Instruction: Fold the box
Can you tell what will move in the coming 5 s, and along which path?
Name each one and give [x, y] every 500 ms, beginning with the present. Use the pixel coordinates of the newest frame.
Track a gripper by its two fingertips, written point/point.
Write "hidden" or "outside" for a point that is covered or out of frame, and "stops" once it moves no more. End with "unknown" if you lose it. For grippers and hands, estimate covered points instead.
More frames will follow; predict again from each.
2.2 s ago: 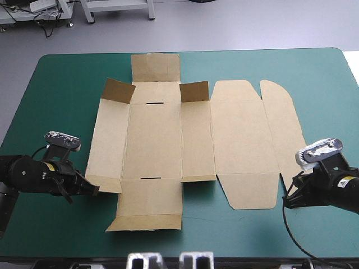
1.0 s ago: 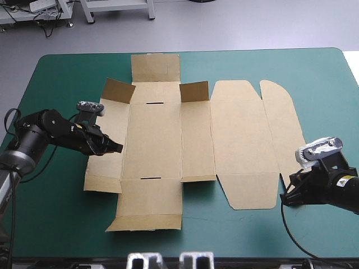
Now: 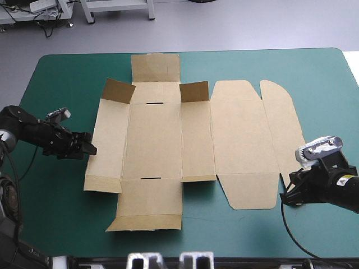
brown cardboard box: [192, 142] [192, 142] [193, 142] [200, 136] [209, 130] [198, 151] [200, 153] [202, 160] [203, 159] [203, 156] [203, 154]
left gripper: [96, 151]/[91, 151] [109, 153]/[104, 155] [116, 156]/[112, 158] [120, 142]/[116, 144] [123, 125]/[120, 127] [143, 87]/[141, 85] [163, 74]/[163, 70] [170, 83]/[170, 79] stops
right gripper: [288, 202]/[293, 178] [288, 202]/[293, 178] [288, 202]/[293, 178] [288, 192]/[294, 166] [287, 180]/[294, 153] [289, 141]/[297, 120] [290, 111]/[301, 89] [291, 83]/[298, 67] [287, 74]/[293, 62] [283, 68]/[287, 59] [278, 62]/[282, 55]

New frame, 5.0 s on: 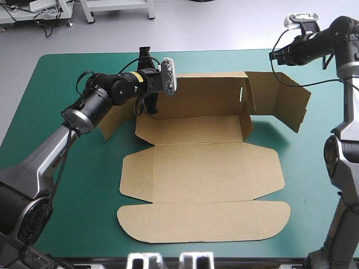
brown cardboard box: [203, 154] [200, 154] [198, 155] stops
left gripper: [169, 82]/[168, 78] [167, 83]/[167, 79] [168, 82]/[167, 78] [168, 83]/[168, 79] [169, 85]/[169, 81] [169, 87]/[169, 83] [169, 90]/[169, 86] [170, 90]/[170, 86] [174, 89]/[173, 85] [179, 91]/[178, 87] [180, 92]/[179, 87]
right gripper: [278, 62]/[282, 55] [268, 71]/[270, 64] [263, 82]/[265, 77] [257, 94]/[260, 90] [252, 106]/[253, 102] [244, 117]/[244, 113] [234, 127]/[234, 123] [227, 125]/[227, 121] [227, 118]/[228, 115] [230, 115]/[230, 111] [234, 112]/[235, 108]

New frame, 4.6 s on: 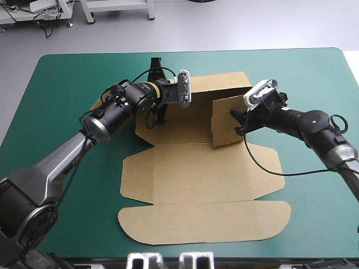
brown cardboard box: [197, 156] [198, 155] [198, 155] [200, 156] [204, 159] [207, 161] [219, 170] [226, 171] [223, 166] [220, 165] [221, 154]
left gripper: [180, 91]/[179, 87] [180, 93]/[179, 87] [179, 94]/[179, 87] [180, 108]/[178, 87] [178, 118]/[176, 92] [134, 100]/[128, 77] [101, 94]/[96, 89] [93, 95]/[91, 101] [94, 95]/[93, 100] [97, 94]/[96, 100] [99, 90]/[98, 95]
right gripper: [231, 114]/[231, 110] [235, 111]/[237, 107] [240, 109]/[243, 104] [243, 108]/[246, 101] [240, 108]/[244, 101] [243, 105]/[247, 98] [252, 107]/[257, 100] [249, 97]/[257, 95] [245, 87]/[255, 88] [243, 97]/[257, 97] [246, 102]/[261, 100]

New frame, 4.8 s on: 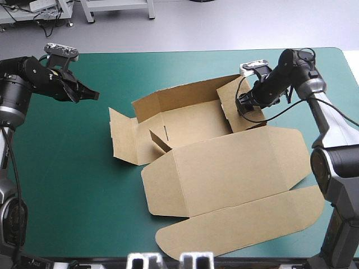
brown cardboard box: [220, 164] [223, 142] [226, 120] [226, 104] [219, 105] [215, 105] [217, 103] [221, 102] [224, 101] [228, 103] [223, 102]
left gripper: [99, 93]/[98, 99] [100, 85]/[99, 91] [102, 78]/[101, 83] [106, 71]/[106, 76] [120, 71]/[120, 74] [136, 69]/[136, 73] [143, 67]/[143, 71] [151, 68]/[151, 71] [153, 67]/[153, 71] [157, 69]/[157, 73] [158, 69]/[158, 73]
right gripper: [240, 111]/[256, 109] [253, 90]/[267, 90] [266, 69]/[277, 70] [275, 54]/[283, 55] [266, 54]/[275, 56] [250, 57]/[261, 59] [249, 56]/[259, 58] [249, 55]/[259, 57] [249, 55]/[259, 56] [251, 55]/[261, 57] [247, 55]/[257, 57]

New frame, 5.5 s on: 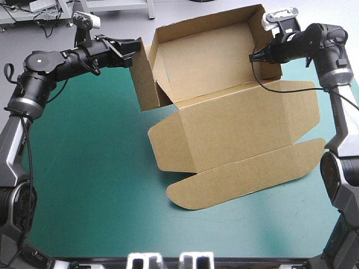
brown cardboard box: [229, 106] [225, 106] [208, 104] [211, 105] [217, 106] [221, 105] [218, 105] [201, 111] [191, 117] [199, 132] [202, 149]
left gripper: [141, 43]/[141, 48] [99, 63]/[99, 68] [93, 80]/[93, 85] [121, 74]/[121, 78] [139, 71]/[139, 75] [155, 65]/[155, 69] [158, 69]/[156, 73] [147, 72]/[140, 78] [145, 75]/[131, 82] [155, 88]/[140, 93] [165, 100]/[148, 105]
right gripper: [250, 58]/[260, 59] [249, 58]/[259, 59] [242, 56]/[252, 57] [241, 57]/[251, 59] [243, 58]/[253, 59] [241, 57]/[252, 59] [234, 59]/[244, 60] [219, 64]/[233, 66] [210, 69]/[226, 71] [215, 79]/[231, 83] [219, 93]/[236, 99]

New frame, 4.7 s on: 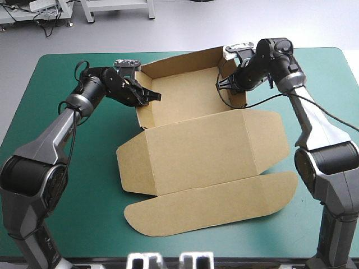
brown cardboard box: [205, 145] [200, 152] [197, 157] [197, 156] [198, 156] [196, 156] [196, 155] [197, 155] [197, 156] [236, 147] [282, 137]
left gripper: [160, 97]/[146, 103] [169, 102]/[150, 107] [175, 105]/[153, 109] [176, 105]/[153, 108] [175, 108]/[155, 110] [171, 102]/[160, 106] [157, 75]/[153, 78] [137, 123]/[134, 127] [117, 171]/[114, 176] [114, 180]/[111, 185] [114, 181]/[112, 186]
right gripper: [218, 87]/[234, 92] [220, 98]/[237, 106] [221, 105]/[238, 114] [221, 104]/[238, 113] [221, 107]/[238, 114] [222, 105]/[228, 104] [228, 81]/[238, 82] [230, 94]/[240, 95] [232, 107]/[241, 107] [263, 95]/[273, 95] [298, 78]/[311, 79]

